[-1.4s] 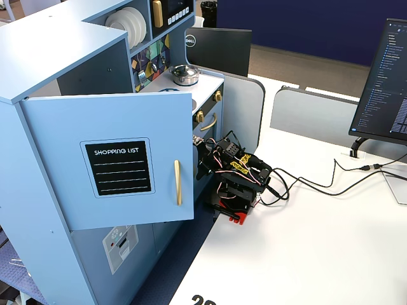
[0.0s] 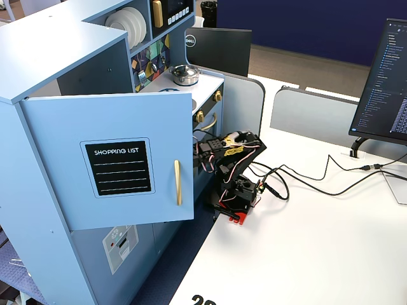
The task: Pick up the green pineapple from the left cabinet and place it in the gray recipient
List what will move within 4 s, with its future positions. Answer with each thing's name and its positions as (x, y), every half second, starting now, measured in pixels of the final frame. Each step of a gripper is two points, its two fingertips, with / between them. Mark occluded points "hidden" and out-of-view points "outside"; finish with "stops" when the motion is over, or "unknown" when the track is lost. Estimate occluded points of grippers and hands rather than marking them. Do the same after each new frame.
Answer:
green toy pineapple: hidden hidden hidden hidden (175, 93) (156, 90) hidden hidden hidden
black robot gripper: (155, 151)/(151, 166) (144, 151)/(141, 165) (133, 152)/(130, 163) (139, 152)/(137, 161) (161, 91)/(160, 98) (153, 89)/(149, 96) (159, 96)/(154, 108) (183, 149)/(184, 154) (192, 175)/(195, 179)

